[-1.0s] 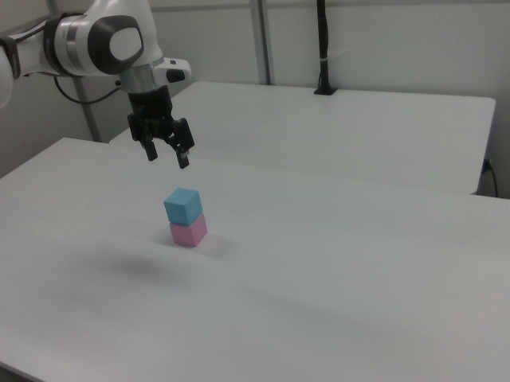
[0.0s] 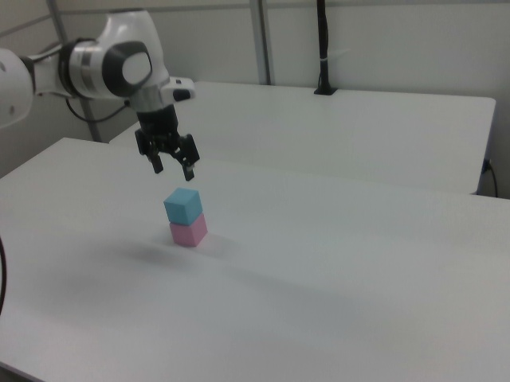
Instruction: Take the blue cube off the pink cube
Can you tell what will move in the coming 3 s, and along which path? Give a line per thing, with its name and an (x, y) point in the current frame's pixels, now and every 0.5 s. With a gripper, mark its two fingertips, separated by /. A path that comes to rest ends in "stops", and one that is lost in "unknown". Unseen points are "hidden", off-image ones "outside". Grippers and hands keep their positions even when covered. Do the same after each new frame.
blue cube: (183, 206) (186, 205) (188, 204) (205, 211) (260, 236) (262, 241) (264, 245)
gripper: (190, 178)/(162, 172) (191, 198)/(164, 192) (195, 207)/(175, 204) (211, 202)/(193, 200) (271, 236)/(251, 233) (276, 224)/(243, 221) (203, 165)/(173, 161)

